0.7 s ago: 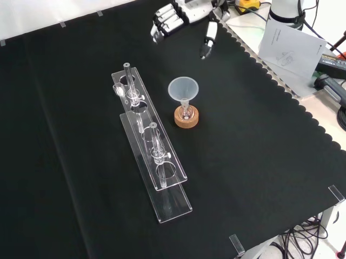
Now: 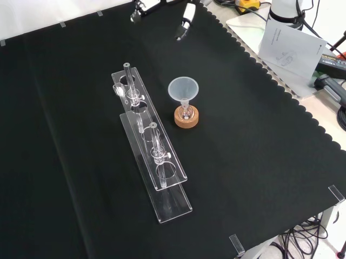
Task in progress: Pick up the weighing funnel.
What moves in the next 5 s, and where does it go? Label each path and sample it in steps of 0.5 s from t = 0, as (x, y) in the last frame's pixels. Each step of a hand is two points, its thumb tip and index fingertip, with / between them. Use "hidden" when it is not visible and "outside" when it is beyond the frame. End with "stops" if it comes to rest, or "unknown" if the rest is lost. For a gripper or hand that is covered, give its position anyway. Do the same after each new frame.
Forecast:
white five-fingered robot hand: (178, 39)/(134, 21) (166, 49)/(123, 36) (153, 58)/(113, 51) (141, 68)/(102, 66) (143, 73)/(104, 75) (140, 78)/(103, 80) (138, 81)/(102, 84) (137, 84)/(103, 87) (135, 88)/(104, 91) (133, 89)/(106, 92) (131, 90)/(108, 92)

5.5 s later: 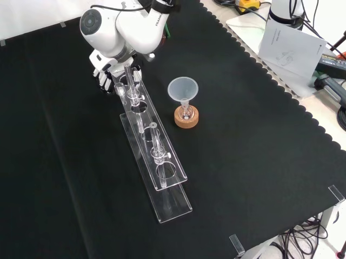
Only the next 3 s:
small glass weighing funnel: (121, 91) (121, 91) (121, 91) (121, 91) (120, 91) (118, 87) (118, 79)
white five-fingered robot hand: (130, 92)/(111, 93) (129, 91)/(110, 93) (129, 90)/(110, 92) (129, 90)/(112, 91) (128, 90)/(113, 91) (126, 85)/(111, 86) (128, 76)/(110, 75)

